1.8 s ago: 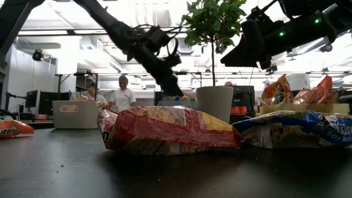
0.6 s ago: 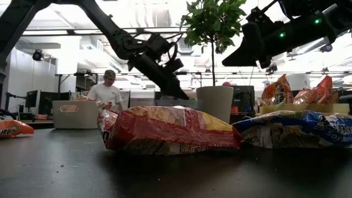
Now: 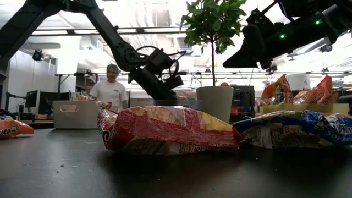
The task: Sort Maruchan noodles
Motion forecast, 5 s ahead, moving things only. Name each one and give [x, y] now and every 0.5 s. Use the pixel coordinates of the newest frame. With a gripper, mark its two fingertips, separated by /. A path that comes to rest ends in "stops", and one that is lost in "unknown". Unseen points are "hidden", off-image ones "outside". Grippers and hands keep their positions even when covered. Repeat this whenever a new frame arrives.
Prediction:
blue soy sauce ramen packet: [294, 129] [294, 129] [294, 129] [294, 129] [281, 126] [228, 124] [215, 123] [215, 123] [202, 120] [197, 119] [199, 119]
left gripper: [175, 112]/[179, 110] [179, 79]/[182, 76] [173, 68]/[177, 64] [168, 53]/[171, 49] [167, 50]/[170, 46] [165, 64]/[168, 61] [163, 73]/[167, 70] [168, 104]/[178, 96] [149, 128]/[168, 118] stops
right gripper: [222, 64]/[225, 68] [216, 51]/[219, 57] [242, 46]/[266, 62] [269, 65]/[301, 77] [265, 93]/[285, 109] [225, 99]/[233, 105] [233, 102]/[238, 105] [236, 106]/[242, 112] [228, 106]/[239, 121] [217, 102]/[232, 117] [197, 109]/[227, 122]

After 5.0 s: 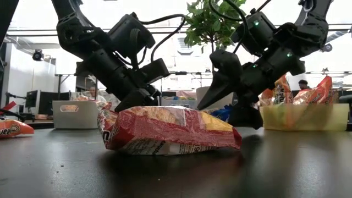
blue soy sauce ramen packet: [199, 119] [202, 109] [204, 94] [206, 68] [207, 36] [208, 16] [210, 5] [211, 2] [209, 4] [208, 5] [204, 13]
left gripper: [146, 128]/[165, 118] [165, 114]/[174, 109] [174, 78]/[178, 75] [171, 33]/[174, 29] [165, 14]/[168, 11] [165, 11]/[166, 4] [179, 18]/[181, 4] [191, 19]/[195, 2] [191, 17]/[196, 0] [195, 10]/[199, 1] [192, 12]/[194, 7]
right gripper: [197, 109]/[227, 122] [197, 99]/[222, 108] [201, 83]/[217, 90] [207, 57]/[215, 63] [210, 25]/[217, 32] [213, 5]/[220, 12] [216, 0]/[222, 3] [216, 0]/[222, 0] [215, 0]/[222, 0] [214, 0]/[220, 1] [211, 1]/[217, 19]

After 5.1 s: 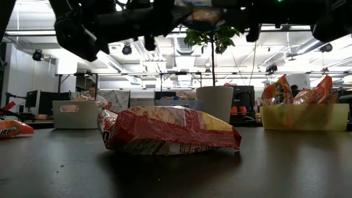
blue soy sauce ramen packet: [203, 15] [183, 49] [174, 78] [176, 92] [177, 97] [177, 100] [177, 103] [177, 105] [177, 107] stops
left gripper: [191, 13]/[193, 9] [174, 48]/[175, 44] [167, 76]/[169, 73] [170, 90]/[172, 88] [172, 96]/[174, 93] [171, 95]/[173, 93] [170, 94]/[173, 92] [171, 96]/[174, 94] [174, 101]/[180, 98] [177, 107]/[185, 102] [178, 98]/[185, 93]
right gripper: [211, 2]/[217, 23] [217, 9]/[221, 25] [220, 15]/[222, 27] [219, 18]/[222, 30] [219, 20]/[223, 31] [219, 21]/[223, 29] [220, 21]/[224, 27] [221, 22]/[224, 25] stops

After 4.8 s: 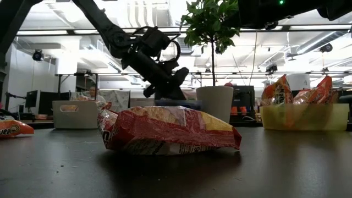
red beef ramen packet: [167, 131] [167, 131] [167, 131] [167, 131] [167, 131] [167, 131] [167, 131] [167, 131] [169, 131] [172, 128] [153, 120]
left gripper: [179, 110]/[189, 105] [176, 79]/[180, 76] [168, 65]/[172, 60] [173, 64]/[177, 58] [167, 71]/[173, 64] [155, 81]/[162, 71] [131, 98]/[138, 84] [125, 108]/[137, 96] [120, 119]/[136, 107] [118, 126]/[132, 117] [117, 112]/[125, 106]
right gripper: [221, 23]/[224, 26] [221, 16]/[224, 20] [215, 5]/[218, 8] [213, 6]/[216, 10] [211, 7]/[215, 11] [211, 8]/[214, 12] [211, 8]/[214, 12] [211, 21]/[215, 25] [212, 31]/[215, 35] [212, 33]/[215, 38] [212, 34]/[215, 39]

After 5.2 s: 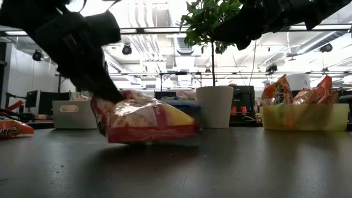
red beef ramen packet: [144, 119] [132, 101] [135, 99] [148, 80] [151, 71] [148, 66] [142, 56] [136, 45] [125, 37] [109, 55] [93, 73]
left gripper: [117, 103]/[124, 99] [118, 77]/[122, 73] [121, 75]/[125, 71] [133, 57]/[137, 53] [136, 48]/[140, 44] [131, 41]/[136, 37] [120, 21]/[127, 19] [108, 1]/[117, 1] [89, 8]/[92, 3] outside outside
right gripper: [212, 34]/[215, 39] [212, 34]/[215, 39] [208, 37]/[214, 42] [190, 44]/[197, 50] [157, 42]/[164, 54] [142, 42]/[154, 48] [138, 38]/[148, 42] [134, 34]/[141, 36] [124, 26]/[130, 28] [108, 42]/[112, 45] [91, 59]/[95, 62]

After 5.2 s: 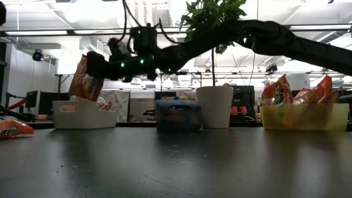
red beef ramen packet: [87, 80] [86, 89] [83, 91] [82, 92] [84, 96] stops
left gripper: outside outside outside outside outside outside outside outside outside [100, 40]/[103, 38] [101, 65]/[103, 63]
right gripper: [84, 65]/[87, 69] [83, 76]/[86, 79] [82, 77]/[85, 81] [83, 78]/[87, 80] [84, 83]/[92, 84] [84, 76]/[94, 76] [84, 53]/[96, 55] [102, 36]/[111, 42] [153, 28]/[159, 36] [195, 22]/[201, 28] [207, 24]/[213, 30]

